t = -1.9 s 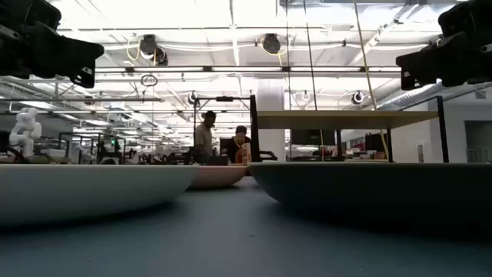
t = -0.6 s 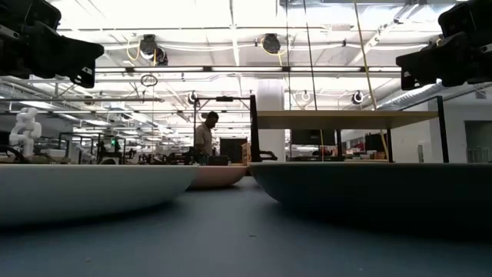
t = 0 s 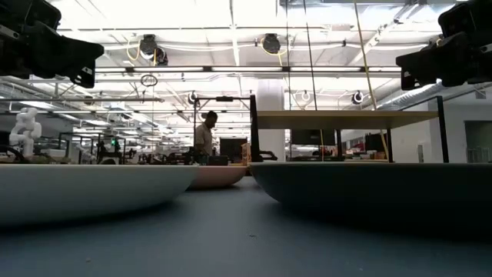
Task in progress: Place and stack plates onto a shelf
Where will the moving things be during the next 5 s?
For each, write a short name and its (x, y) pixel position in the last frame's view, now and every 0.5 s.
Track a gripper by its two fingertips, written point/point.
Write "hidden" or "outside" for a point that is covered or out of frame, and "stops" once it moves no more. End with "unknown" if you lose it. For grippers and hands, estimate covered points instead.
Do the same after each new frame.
robot's left gripper: (101, 50)/(101, 50) (101, 50)/(101, 50) (101, 50)/(101, 50) (101, 50)/(101, 50) (101, 50)/(101, 50) (101, 50)/(101, 50) (101, 50)/(101, 50) (101, 50)/(101, 50) (109, 49)/(109, 49) (110, 26)/(110, 26) outside
robot's right gripper: (401, 69)/(401, 69) (401, 69)/(401, 69) (401, 69)/(401, 69) (401, 69)/(401, 69) (398, 56)/(398, 56) (373, 17)/(373, 17) outside outside outside (359, 10)/(359, 10) (364, 45)/(364, 45)

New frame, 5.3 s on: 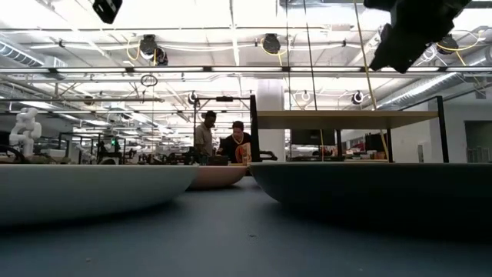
purple plate: hidden hidden hidden hidden hidden (438, 148) (422, 129) (403, 105) (366, 68) (341, 55) (316, 42)
robot's left gripper: outside (142, 10)/(142, 10) (156, 29)/(156, 29) (166, 31)/(166, 31) (169, 26)/(169, 26) (172, 34)/(172, 34) (175, 37)/(175, 37) stops
robot's right gripper: (373, 67)/(373, 67) (400, 110)/(400, 110) (425, 147)/(429, 151) (434, 173)/(438, 173) (447, 175)/(448, 175) (435, 141)/(435, 141) (419, 110)/(419, 110) (414, 82)/(414, 82) (382, 51)/(382, 51) (368, 48)/(368, 48) (326, 43)/(326, 43)

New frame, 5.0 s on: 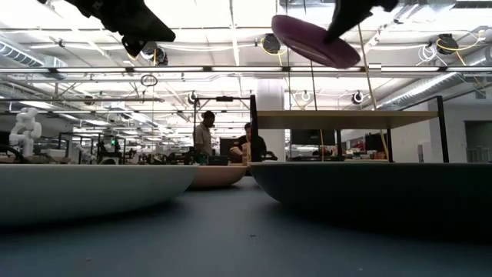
purple plate: (316, 42) (317, 65) (344, 90) (360, 97) (376, 105) stops
robot's left gripper: (174, 39)/(174, 39) (175, 36)/(175, 36) (187, 25)/(187, 25) (188, 36)/(188, 36) (188, 35)/(188, 35) (188, 36)/(188, 35) (188, 36)/(188, 36) (186, 36)/(186, 36) (143, 58)/(143, 55) (115, 93)/(111, 89) (114, 143)/(94, 145)
robot's right gripper: (326, 43)/(326, 43) (323, 64)/(323, 64) (341, 83)/(341, 83) (359, 97)/(359, 97) (369, 100)/(369, 100) (371, 100)/(371, 100) (368, 101)/(370, 99) (347, 59)/(352, 62) (316, 40)/(315, 49) (319, 44)/(316, 52) (321, 42)/(318, 50)

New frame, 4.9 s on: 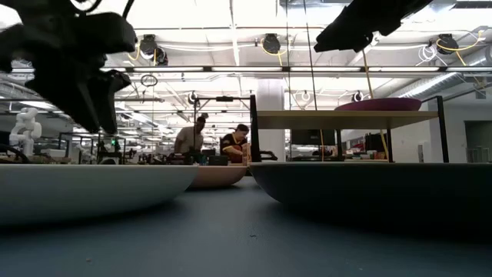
pale pink plate: (184, 175) (184, 175) (182, 174) (182, 161) (203, 118) (261, 21) (280, 0) (289, 12) (297, 27) (296, 51) (293, 72)
robot's left gripper: (114, 136)/(96, 136) (120, 166)/(94, 175) (118, 171)/(106, 176) (114, 173)/(113, 173) (150, 114)/(150, 114) (228, 25)/(227, 26) outside (295, 2)/(295, 2) (303, 10)/(303, 10) (303, 43)/(303, 43) (302, 64)/(302, 64)
robot's right gripper: (321, 42)/(318, 50) (322, 43)/(318, 51) (325, 51)/(321, 58) (325, 51)/(321, 58) (347, 39)/(341, 48) (398, 8)/(388, 20) (398, 11)/(392, 18) (394, 15)/(389, 21) (400, 10)/(393, 17) stops

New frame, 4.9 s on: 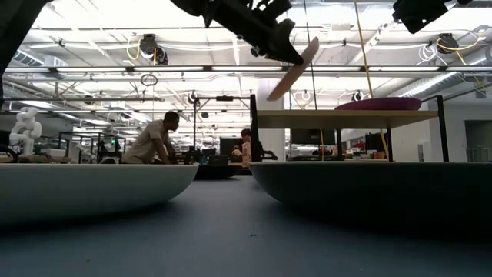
pale pink plate: (294, 69) (291, 85) (287, 93) (286, 99) (285, 106) stops
robot's left gripper: (302, 62)/(302, 62) (293, 76)/(294, 76) (290, 80)/(291, 80) (293, 87)/(294, 87) (299, 87)/(301, 86) (269, 53)/(271, 52) (246, 83)/(248, 81) (240, 105)/(241, 105) (244, 104)/(244, 104) (246, 102)/(247, 102) (249, 95)/(250, 94)
robot's right gripper: (401, 7)/(394, 14) (401, 7)/(394, 14) (401, 7)/(394, 14) (401, 7)/(394, 14) (401, 7)/(394, 14) (403, 7)/(396, 15) outside/(402, 2) outside stops

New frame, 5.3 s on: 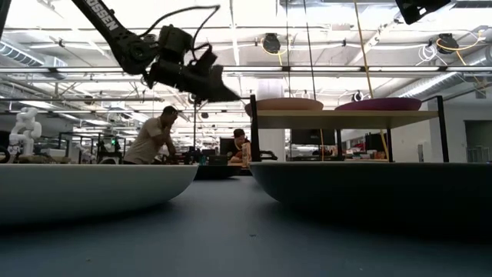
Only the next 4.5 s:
pale pink plate: (284, 106) (286, 106) (288, 106) (290, 106) (291, 106) (292, 106) stops
robot's left gripper: (239, 102)/(239, 101) (247, 106)/(247, 105) (248, 105)/(249, 105) (246, 107)/(247, 107) (248, 105)/(249, 105) (250, 108)/(251, 108) (254, 114)/(255, 113) (236, 115)/(237, 114) (218, 106)/(218, 105) (209, 95)/(209, 93)
robot's right gripper: outside outside outside outside outside outside outside outside (372, 58)/(366, 63) (375, 134)/(363, 133)

